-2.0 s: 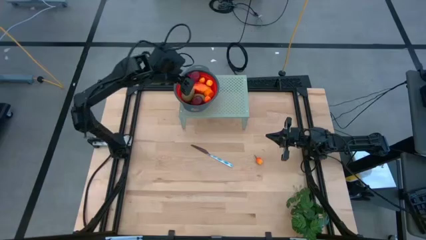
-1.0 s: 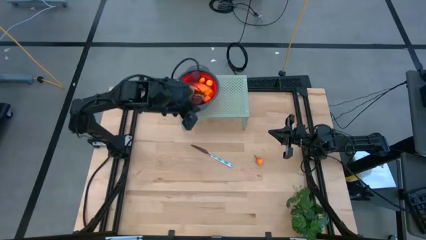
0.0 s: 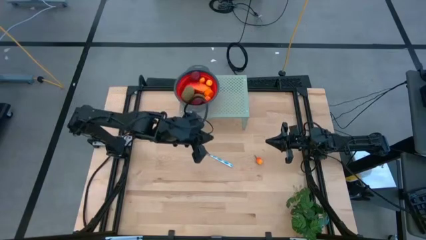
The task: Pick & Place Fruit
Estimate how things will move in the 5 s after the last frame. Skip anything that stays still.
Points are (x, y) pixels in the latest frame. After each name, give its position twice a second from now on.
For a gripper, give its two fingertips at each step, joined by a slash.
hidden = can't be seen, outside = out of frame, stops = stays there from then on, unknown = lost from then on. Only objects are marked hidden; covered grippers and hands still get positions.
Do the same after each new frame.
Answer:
robot's left gripper: (213, 137)/(213, 137) (213, 145)/(213, 145) (193, 142)/(193, 142) (173, 138)/(173, 138) (166, 139)/(166, 139) (165, 140)/(165, 140) stops
robot's right gripper: (266, 141)/(266, 141) (265, 142)/(265, 142) (265, 142)/(265, 142) (264, 140)/(264, 140) (261, 136)/(261, 136) (254, 147)/(254, 147) (253, 158)/(253, 158) (254, 158)/(254, 158) (253, 158)/(256, 154) (257, 161)/(264, 154) (256, 162)/(264, 155)

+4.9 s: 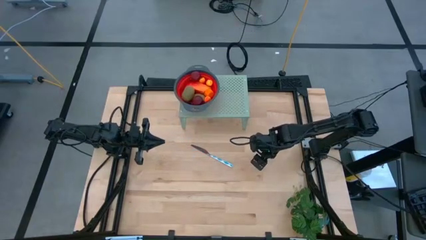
small orange pepper: hidden hidden hidden hidden hidden hidden hidden (245, 159) (233, 154) (228, 148) (228, 146)
robot's right gripper: (258, 162)/(265, 154) (258, 163)/(265, 156) (255, 164)/(262, 157) (255, 165)/(261, 157) (257, 164)/(263, 157) (259, 163)/(262, 159) (260, 166)/(263, 164) (249, 163)/(251, 161) (230, 158)/(231, 156) (225, 150)/(224, 148) (225, 151)/(224, 147)

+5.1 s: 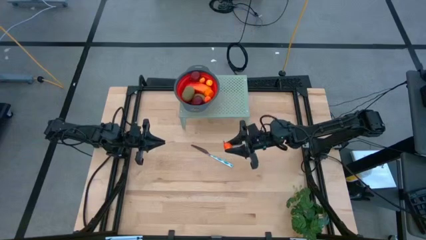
small orange pepper: (228, 145) (227, 127) (227, 102) (215, 95) (203, 89) (200, 89) (198, 92) stops
robot's left gripper: (166, 142)/(166, 143) (166, 140)/(166, 141) (166, 132)/(166, 133) (166, 133)/(166, 134) (166, 133)/(166, 134) (166, 132)/(166, 133) (165, 131)/(166, 132) (165, 131)/(166, 132) (165, 132)/(166, 133) (165, 132)/(166, 133) (166, 143)/(166, 144)
robot's right gripper: (225, 150)/(224, 145) (223, 130)/(223, 125) (224, 104)/(225, 99) (211, 86)/(213, 81) (199, 86)/(200, 82) (198, 91)/(199, 87) (199, 93)/(201, 87) (200, 93)/(201, 88) (200, 105)/(200, 104) (197, 129)/(197, 129) (206, 152)/(206, 152)

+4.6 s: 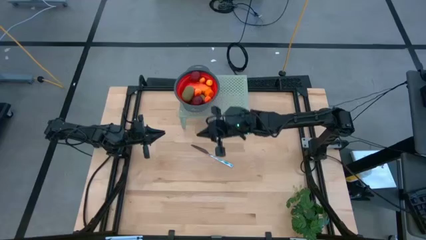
robot's left gripper: (165, 132)/(166, 133) (166, 146)/(165, 147) stops
robot's right gripper: (197, 134)/(197, 134) (208, 154)/(208, 154) (213, 156)/(213, 156) (214, 158)/(215, 155) (218, 164)/(220, 158) (222, 163)/(224, 156) (222, 163)/(224, 157) (223, 165)/(224, 159) (221, 164)/(224, 158) (224, 164)/(225, 161) (224, 163)/(225, 162)

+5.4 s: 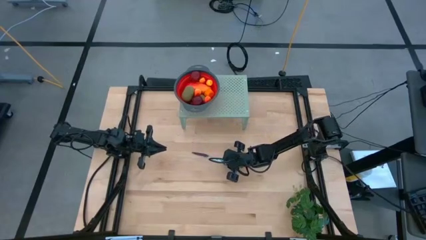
knife with blue patterned handle: (214, 158) (210, 155) (208, 145) (214, 135) (217, 125) (227, 106) (239, 88) (241, 82) (237, 82) (235, 84) (236, 86)
robot's right gripper: (224, 164)/(224, 162) (222, 160)/(223, 159) (223, 153)/(223, 151) (229, 145)/(229, 144) (231, 141)/(231, 140) (237, 122)/(238, 120) (246, 106)/(247, 105) (241, 102)/(242, 102) (239, 101)/(240, 101) (235, 100)/(236, 99) (239, 103)/(241, 103)

